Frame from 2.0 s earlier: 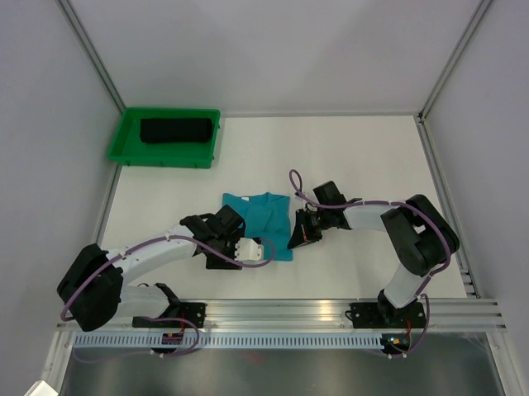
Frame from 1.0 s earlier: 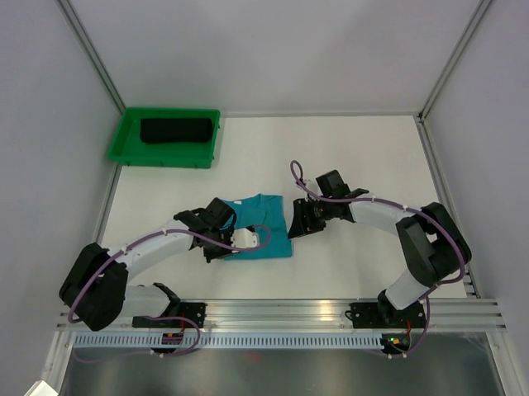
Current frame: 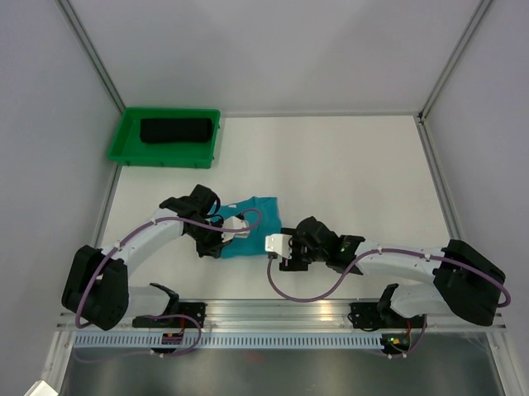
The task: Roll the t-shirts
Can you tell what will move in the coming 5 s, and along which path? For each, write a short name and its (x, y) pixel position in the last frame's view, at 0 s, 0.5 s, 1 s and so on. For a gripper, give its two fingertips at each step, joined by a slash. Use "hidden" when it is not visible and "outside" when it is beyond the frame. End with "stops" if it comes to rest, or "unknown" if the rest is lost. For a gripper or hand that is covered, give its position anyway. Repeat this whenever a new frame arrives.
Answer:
teal t-shirt: (249, 229) (247, 232) (250, 246) (250, 247) (248, 244) (246, 244) (246, 250) (243, 248) stops
robot's left gripper: (219, 256)/(219, 256) (218, 256)/(218, 256) (214, 265)/(214, 265) (217, 253)/(217, 266) (219, 255)/(220, 257) (218, 256)/(218, 256) (217, 263)/(217, 263) (215, 261)/(215, 261) (213, 261)/(213, 261) stops
robot's right gripper: (287, 260)/(287, 239) (281, 249)/(281, 249) (284, 268)/(284, 268) (284, 265)/(284, 265) (282, 262)/(282, 262) (281, 262)/(281, 262) (282, 265)/(282, 265) (281, 252)/(284, 248) (275, 246)/(279, 241) (273, 242)/(273, 242) (275, 243)/(282, 233)

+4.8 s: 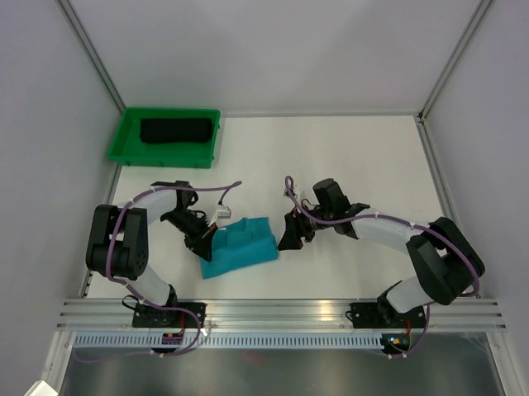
teal t-shirt: (239, 247) (239, 247) (243, 251) (247, 249) (249, 246) stops
robot's left gripper: (211, 259)/(211, 259) (211, 259)/(211, 259) (214, 255)/(214, 255) (216, 251)/(216, 251) (211, 235)/(213, 238) (220, 234)/(222, 248) (216, 254)/(216, 269) (218, 259)/(218, 259) (221, 249)/(221, 249) (218, 252)/(218, 252) (217, 252)/(217, 252)
robot's right gripper: (279, 247)/(285, 238) (269, 242)/(270, 242) (279, 260)/(279, 260) (282, 250)/(282, 250) (283, 249)/(283, 249) (284, 246)/(284, 246) (284, 246)/(284, 246) (284, 242)/(288, 243) (297, 229)/(305, 221) (288, 259)/(290, 240) (280, 248)/(280, 248)

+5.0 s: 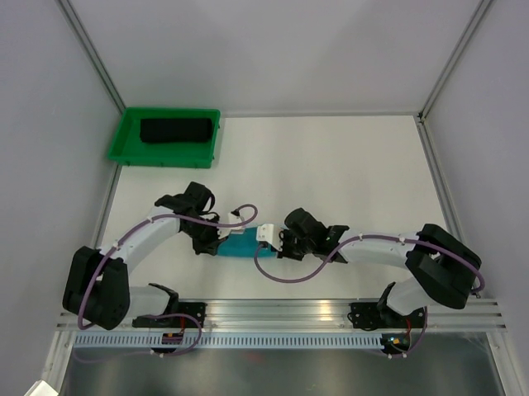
teal t-shirt: (250, 243) (252, 249) (254, 253) (252, 259) (258, 251) (261, 247) (259, 251) (256, 261) (259, 254) (260, 247) (261, 243)
robot's left gripper: (216, 253)/(216, 253) (213, 264)/(213, 264) (216, 248)/(218, 262) (218, 262)/(218, 262) (222, 249)/(222, 249) (226, 237)/(230, 246) (231, 244)/(231, 244) (222, 258)/(222, 258) (224, 249)/(226, 250) (232, 215)/(237, 232) (266, 225)/(262, 253)
robot's right gripper: (280, 251)/(280, 251) (283, 258)/(283, 258) (282, 260)/(282, 260) (282, 264)/(282, 264) (288, 255)/(288, 255) (289, 254)/(289, 254) (290, 256)/(290, 256) (288, 269)/(288, 269) (290, 261)/(290, 261) (290, 257)/(290, 257) (288, 250)/(288, 250)

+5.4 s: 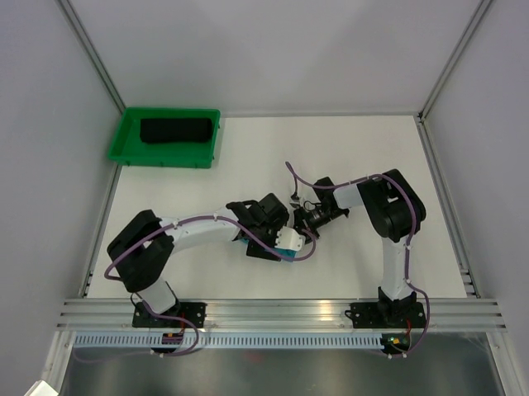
teal t-shirt: (262, 242) (260, 236) (258, 231) (246, 213) (231, 193) (224, 179) (213, 150) (194, 115) (168, 122) (163, 132) (168, 143)
robot's left gripper: (267, 225)/(262, 251) (267, 233)/(263, 248) (264, 234)/(262, 241) (247, 212)/(247, 219) (232, 193)/(233, 200) (228, 180)/(229, 187) (223, 152)/(224, 159) (193, 106)/(195, 112) (157, 111)/(160, 117) (171, 137)/(173, 143) (175, 143)/(177, 149)
robot's right gripper: (288, 248)/(288, 248) (291, 242)/(295, 245) (301, 227)/(310, 229) (303, 225)/(313, 228) (303, 222)/(313, 224) (303, 221)/(313, 224) (303, 221)/(313, 224) (305, 226)/(315, 228) stops

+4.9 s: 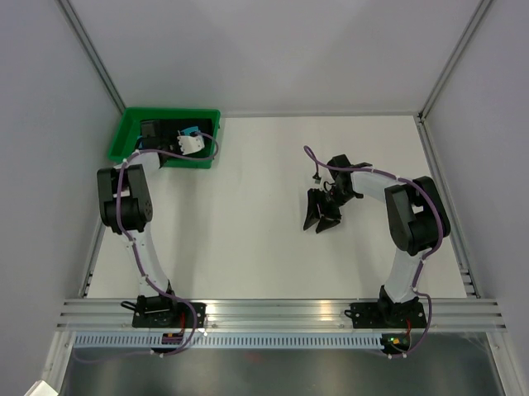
robot's left gripper: (174, 142)/(176, 148) (176, 146)/(177, 152) (173, 137)/(175, 152) (170, 131)/(172, 155) (167, 130)/(170, 155) (161, 126)/(166, 143) (148, 144)/(148, 144) (142, 150)/(142, 150) (96, 160)/(123, 165) (79, 209)/(108, 207) (80, 229)/(110, 223)
robot's right gripper: (305, 228)/(316, 231) (305, 230)/(316, 233) (303, 227)/(314, 230) (301, 226)/(312, 229) (300, 225)/(311, 227) (300, 224)/(311, 226) (299, 224)/(309, 226) (299, 224)/(309, 226) (302, 204)/(317, 204) (341, 168)/(365, 172) (352, 169)/(375, 173)

